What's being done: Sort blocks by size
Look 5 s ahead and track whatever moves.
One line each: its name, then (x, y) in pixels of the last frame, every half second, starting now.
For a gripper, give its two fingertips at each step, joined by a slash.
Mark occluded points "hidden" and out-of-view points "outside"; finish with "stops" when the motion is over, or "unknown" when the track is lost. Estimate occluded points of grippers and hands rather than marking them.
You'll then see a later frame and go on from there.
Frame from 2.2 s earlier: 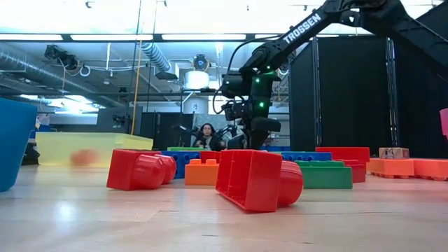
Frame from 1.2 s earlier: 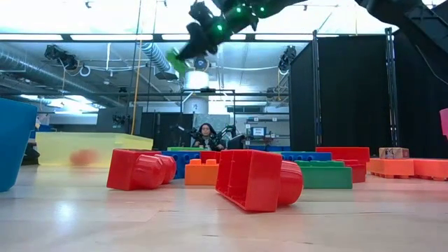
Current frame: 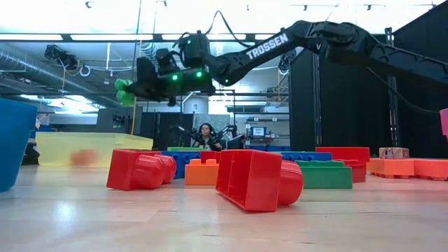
small green block: (125, 92) (125, 115) hidden hidden hidden hidden hidden hidden hidden hidden hidden
robot's right gripper: (126, 86)/(129, 89) (124, 107)/(128, 109) (119, 98)/(128, 105) (202, 68)/(206, 69) (221, 98)/(230, 100) (221, 121)/(231, 122) (217, 133)/(229, 135) (218, 138)/(229, 140) (218, 136)/(228, 138) (248, 135)/(246, 137) (245, 148)/(242, 148)

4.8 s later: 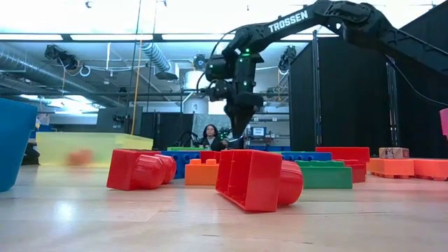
robot's right gripper: (237, 138)/(234, 139) (250, 155)/(247, 155) (254, 166)/(250, 165) (254, 167)/(252, 166) (244, 135)/(243, 134) (250, 80)/(250, 81) (267, 11)/(267, 16) outside outside outside outside

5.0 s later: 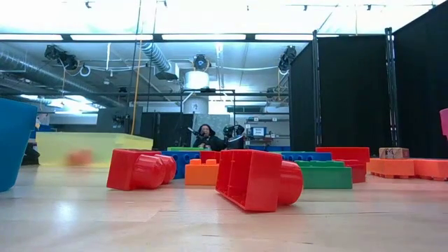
printed wooden block: (393, 154) (393, 154) (393, 154) (394, 154) (394, 153) (395, 153) (393, 153) (390, 153) (387, 155) (381, 156) (366, 164)
orange block: (391, 168) (391, 168) (391, 168) (391, 168) (395, 168) (399, 167) (397, 167) (392, 168) (393, 168) (398, 169) (425, 173)
robot's right gripper: outside (401, 4)/(428, 17) (389, 90)/(425, 88) (379, 129)/(424, 124) (374, 165)/(415, 162) (388, 175)/(419, 173) (385, 173)/(420, 171) (372, 160)/(413, 160) (359, 160)/(397, 158) (363, 160)/(387, 158) (373, 159)/(374, 159)

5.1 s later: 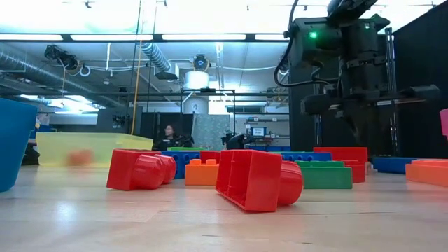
printed wooden block: (363, 166) (363, 166) (366, 166) (371, 164) (339, 130) (310, 51) (330, 1) hidden hidden hidden hidden
blue block: (396, 165) (396, 165) (400, 165) (412, 165) stops
robot's right gripper: (367, 159)/(373, 159) (342, 163)/(383, 164) (352, 178)/(391, 180) (368, 181)/(387, 182) (330, 144)/(347, 146) (291, 40)/(306, 46) outside outside outside outside outside

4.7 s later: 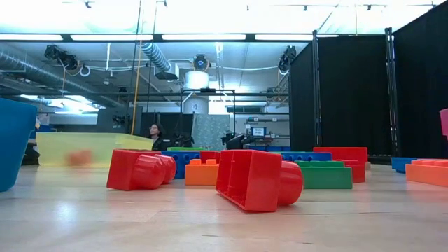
robot's left gripper: outside (141, 31)/(129, 13) (152, 107)/(138, 100) (157, 120)/(178, 108) (140, 136)/(164, 128) (137, 161)/(164, 154) (136, 179)/(158, 175) (154, 156)/(170, 150) (168, 52)/(176, 31) outside outside

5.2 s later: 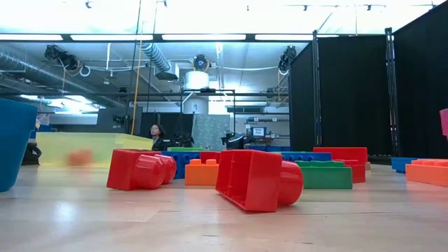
long red block: (340, 155) (340, 155) (340, 155) (340, 155) (340, 155) (340, 155) (340, 155) (337, 155) (286, 124) (223, 84) (186, 60)
robot's left gripper: outside outside outside (108, 36)/(115, 13) (125, 38)/(129, 14) (129, 40)/(132, 18) (130, 41)/(132, 19) (131, 43)/(134, 23) outside outside outside
robot's right gripper: outside outside outside (351, 96)/(353, 94) (340, 129)/(331, 133) (330, 124)/(323, 132) (347, 161)/(341, 163) (347, 179)/(348, 179) (302, 125)/(305, 131) (204, 47)/(212, 56) (143, 63)/(150, 72)

